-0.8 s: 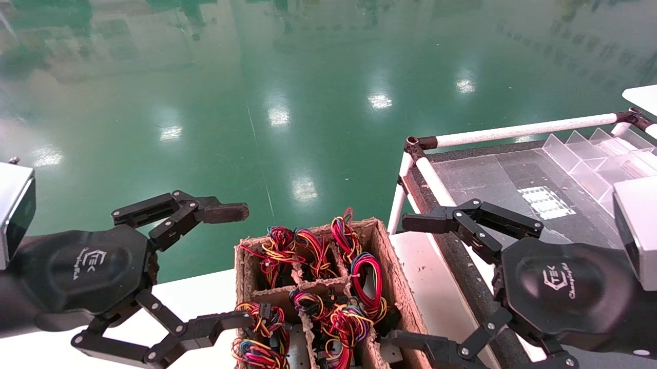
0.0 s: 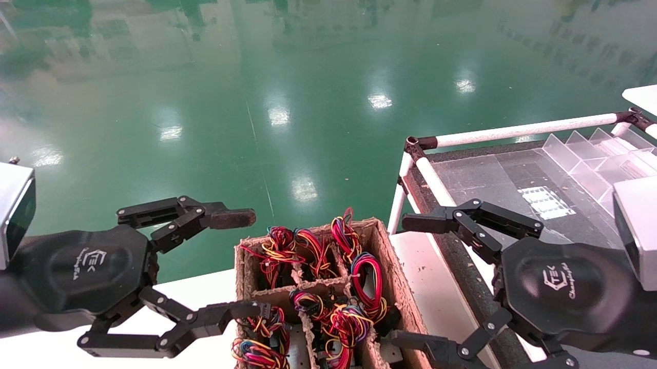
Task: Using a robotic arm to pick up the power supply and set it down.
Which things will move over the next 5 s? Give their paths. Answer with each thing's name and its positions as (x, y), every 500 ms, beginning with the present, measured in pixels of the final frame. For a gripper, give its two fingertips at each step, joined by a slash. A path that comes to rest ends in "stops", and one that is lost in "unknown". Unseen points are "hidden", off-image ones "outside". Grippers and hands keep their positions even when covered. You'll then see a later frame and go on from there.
grey power supply with coloured cable bundle: (373, 305) (373, 305) (373, 305) (373, 305) (373, 305) (373, 305) (373, 305) (373, 305) (375, 301) (376, 298) (380, 284)
robot's left gripper: (252, 312)/(253, 215) (264, 289)/(263, 230) (269, 267)/(269, 248) (270, 260)/(269, 254) (269, 269)/(268, 245) (261, 294)/(261, 226) (250, 314)/(252, 213) (247, 320)/(249, 210) stops
robot's right gripper: (396, 337)/(402, 243) (396, 337)/(402, 243) (396, 337)/(402, 243) (396, 337)/(402, 243) (398, 323)/(406, 240) (389, 294)/(402, 244) (372, 297)/(381, 251) (367, 295)/(374, 257) (368, 291)/(372, 270) (368, 278)/(370, 272) (378, 218)/(380, 215)

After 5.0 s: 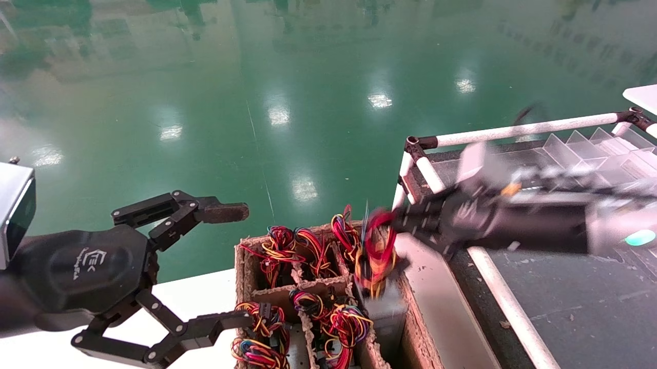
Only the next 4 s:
grey power supply with coloured cable bundle: (380, 284) (416, 191) (476, 109) (472, 123) (465, 133) (457, 137) (454, 142) stops
robot's right gripper: (378, 218)/(380, 215) (434, 95)/(436, 92) (484, 37)/(486, 35) (486, 54)/(489, 52) (475, 59)/(477, 57) (463, 68)/(465, 66) (458, 76)/(461, 72) (461, 68)/(474, 58) (468, 51)/(496, 31)

